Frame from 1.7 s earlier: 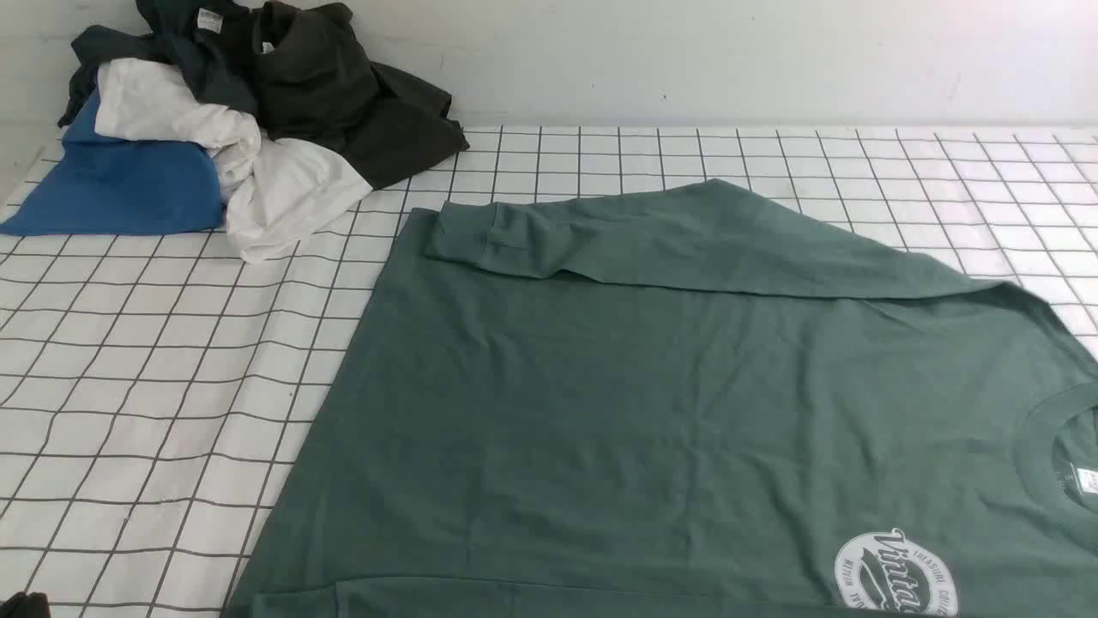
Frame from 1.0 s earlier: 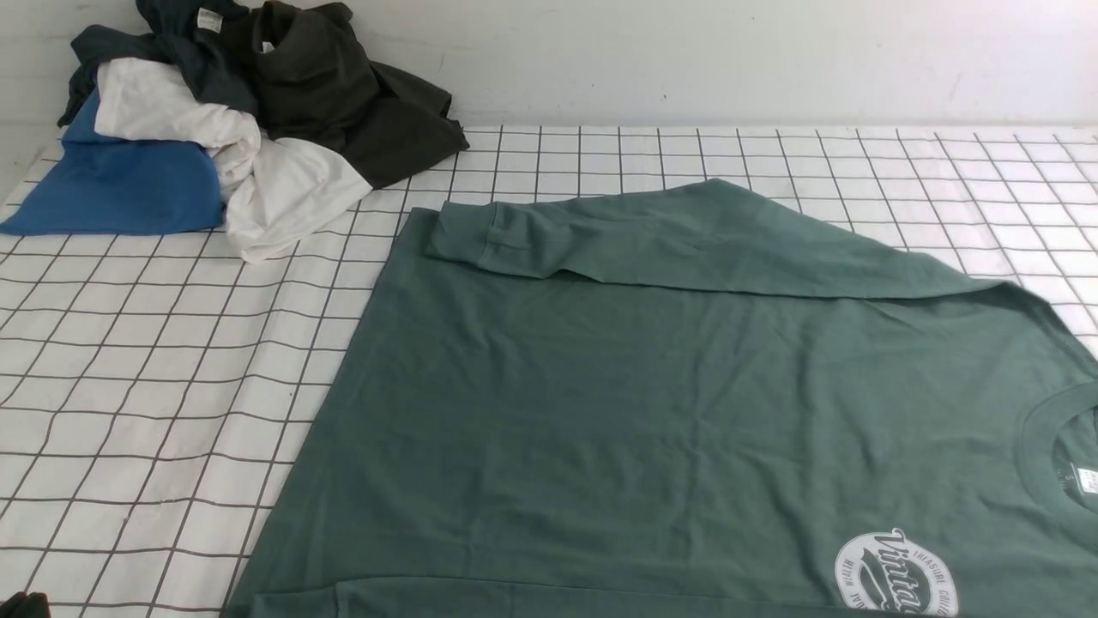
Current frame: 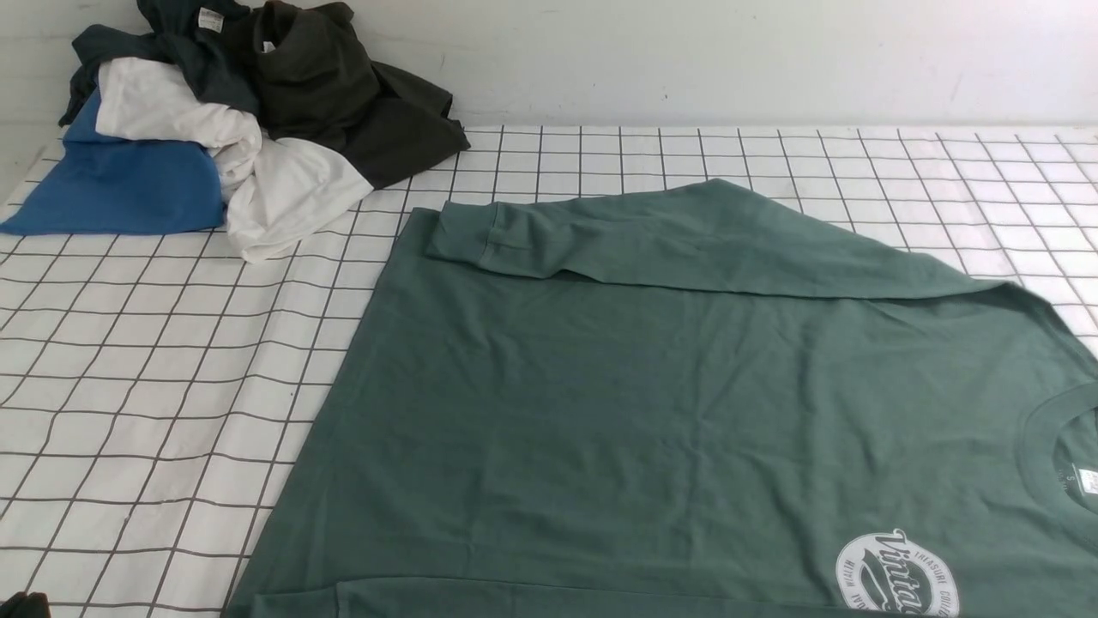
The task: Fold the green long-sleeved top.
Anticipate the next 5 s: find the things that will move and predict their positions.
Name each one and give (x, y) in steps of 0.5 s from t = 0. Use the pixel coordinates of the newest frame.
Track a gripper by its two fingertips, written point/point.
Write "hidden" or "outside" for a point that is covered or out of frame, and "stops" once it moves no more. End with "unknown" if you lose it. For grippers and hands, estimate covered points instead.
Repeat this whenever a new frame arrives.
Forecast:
robot's left gripper: (30, 616)/(30, 616) (30, 616)/(30, 616) (128, 595)/(128, 595) (151, 579)/(151, 579) (20, 528)/(20, 528) (189, 587)/(223, 608) (256, 615)/outside outside (321, 408)/(326, 411) (362, 306)/(367, 308) (392, 239)/(450, 257)
robot's right gripper: outside outside outside outside outside (995, 579)/(995, 579) (991, 607)/(991, 607) (988, 601)/(988, 601) (976, 568)/(976, 568) (993, 562)/(993, 562) (1021, 428)/(1021, 428)

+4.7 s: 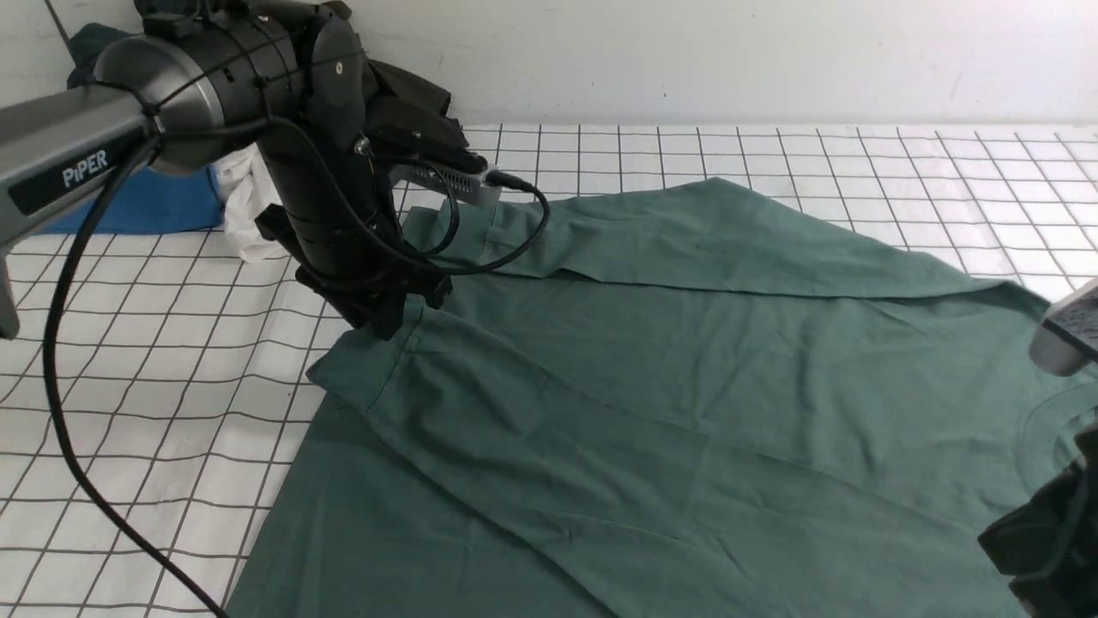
green long-sleeved top: (673, 421) (673, 421) (673, 422) (673, 422) (673, 419) (676, 443) stops
robot's left gripper: (367, 320)/(388, 329) (423, 220)/(481, 234) (415, 238)/(467, 238) (454, 239)/(482, 239) (461, 186)/(463, 186) (378, 303)/(381, 304) (324, 408)/(351, 416) (264, 594)/outside outside outside (265, 608)/(265, 610)
robot's right gripper: (998, 552)/(998, 552) (1008, 359)/(1008, 359) (1012, 376)/(1012, 376) (1012, 376)/(1012, 376) (1012, 376)/(1012, 376) outside outside (1012, 588)/(1012, 588) outside outside outside

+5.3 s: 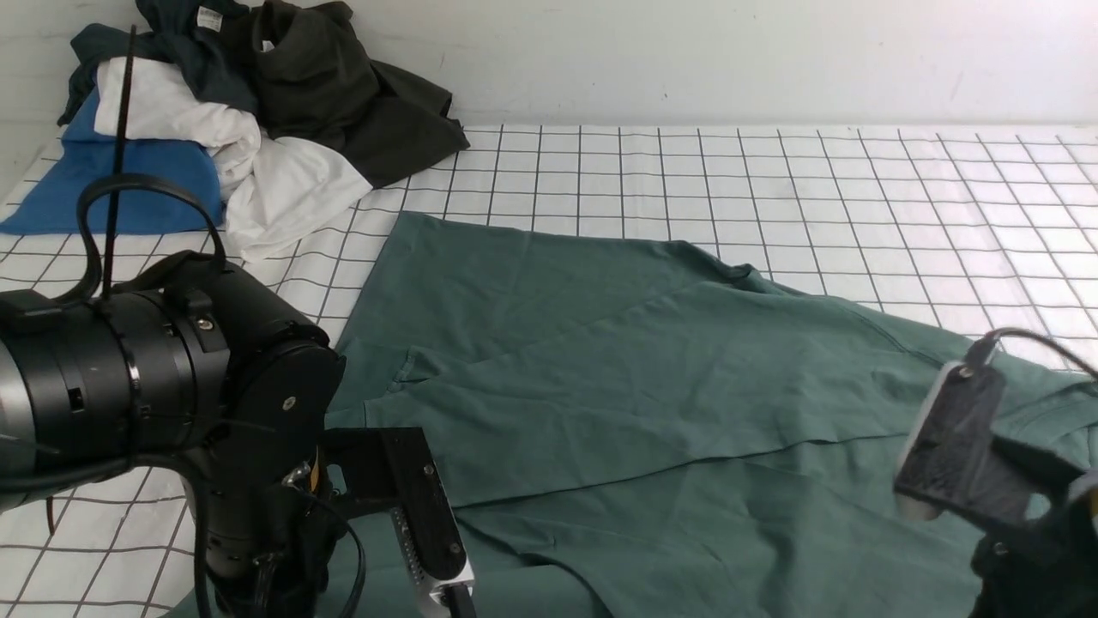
green long-sleeved top: (669, 452) (669, 452) (678, 418) (688, 379) (695, 336) (701, 320) (707, 333) stops
robot's left gripper: (274, 611)/(274, 613) (291, 606)/(292, 608) (296, 603)/(296, 605) (307, 433)/(308, 436) (379, 205)/(380, 208) (404, 189)/(408, 194) (366, 148)/(410, 172) (407, 284)/(407, 285) (397, 303)/(397, 303) (397, 303)/(397, 303) (421, 292)/(421, 292)
robot's right gripper: outside outside outside (1003, 467)/(1004, 462) (947, 257)/(949, 254) (896, 253)/(899, 249) (979, 245)/(1026, 230) (801, 276)/(838, 266) (686, 260)/(705, 256) (847, 196)/(868, 195) outside

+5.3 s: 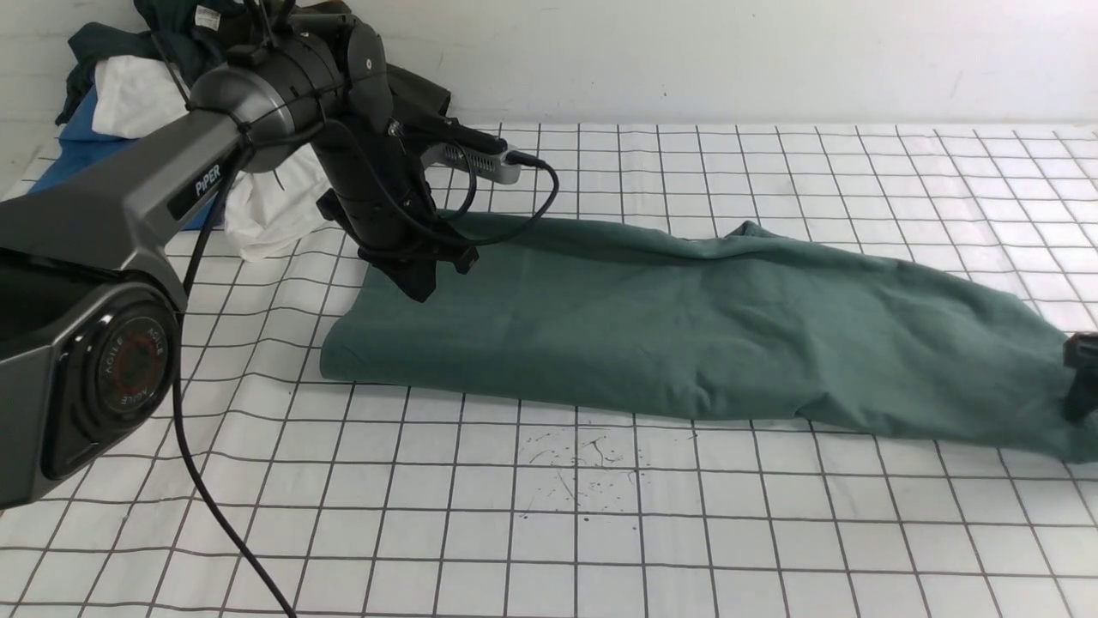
green long-sleeved top: (707, 330) (710, 326) (722, 323) (701, 330) (687, 338) stops
robot's left gripper: (425, 293)/(425, 293) (424, 289)/(424, 289) (407, 164)/(407, 164) (380, 74)/(380, 74) outside outside (110, 367)/(110, 367) outside outside stops
robot's right gripper: (1078, 413)/outside (1054, 409)/(1092, 414) outside (703, 136)/(706, 135) (533, 225)/(576, 216) (716, 247)/(746, 230) (640, 379)/(640, 379) (726, 126)/(726, 126) (991, 54)/(991, 54) outside outside

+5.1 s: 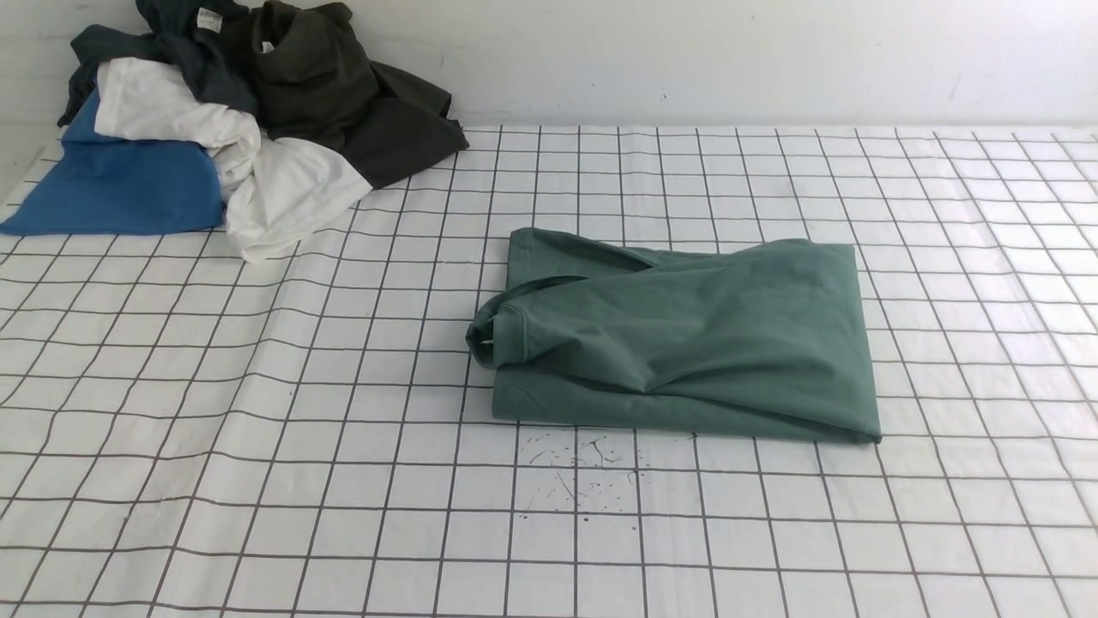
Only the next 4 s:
robot's left gripper: outside outside outside outside outside outside (26, 615)/(27, 615) stops

